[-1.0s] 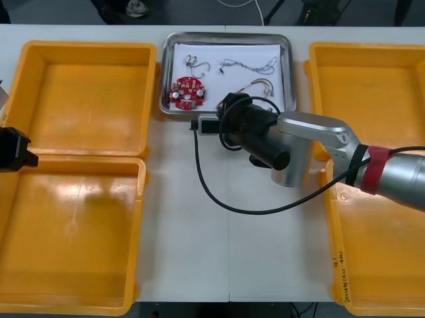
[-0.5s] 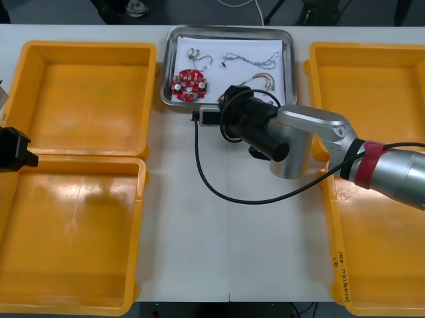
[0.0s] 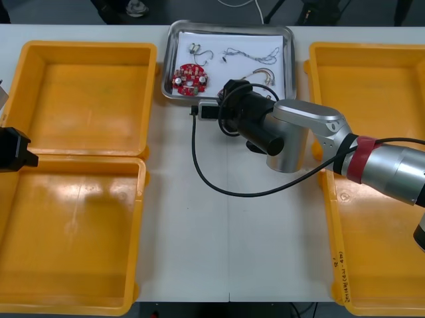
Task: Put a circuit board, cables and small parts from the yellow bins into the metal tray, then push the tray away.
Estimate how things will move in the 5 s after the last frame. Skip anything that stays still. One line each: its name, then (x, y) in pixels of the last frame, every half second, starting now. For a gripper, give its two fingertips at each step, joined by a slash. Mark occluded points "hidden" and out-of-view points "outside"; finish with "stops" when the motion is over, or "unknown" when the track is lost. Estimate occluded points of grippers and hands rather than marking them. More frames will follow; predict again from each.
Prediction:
robot's right gripper: (221, 99)/(221, 96) (221, 104)/(223, 85) (219, 96)/(223, 77) (213, 98)/(217, 78) (216, 107)/(220, 86) (224, 129)/(231, 107) (252, 147)/(268, 128) (293, 149)/(316, 139) (363, 147)/(390, 146) (402, 156)/outside (424, 182)/outside

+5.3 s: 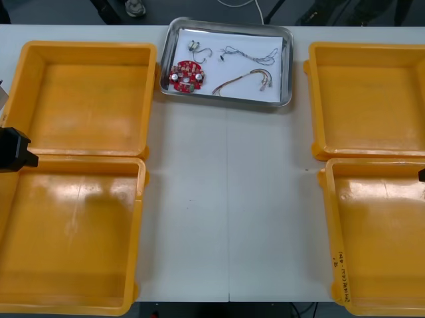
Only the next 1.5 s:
robot's right gripper: (420, 178)/outside (413, 172)/outside stops

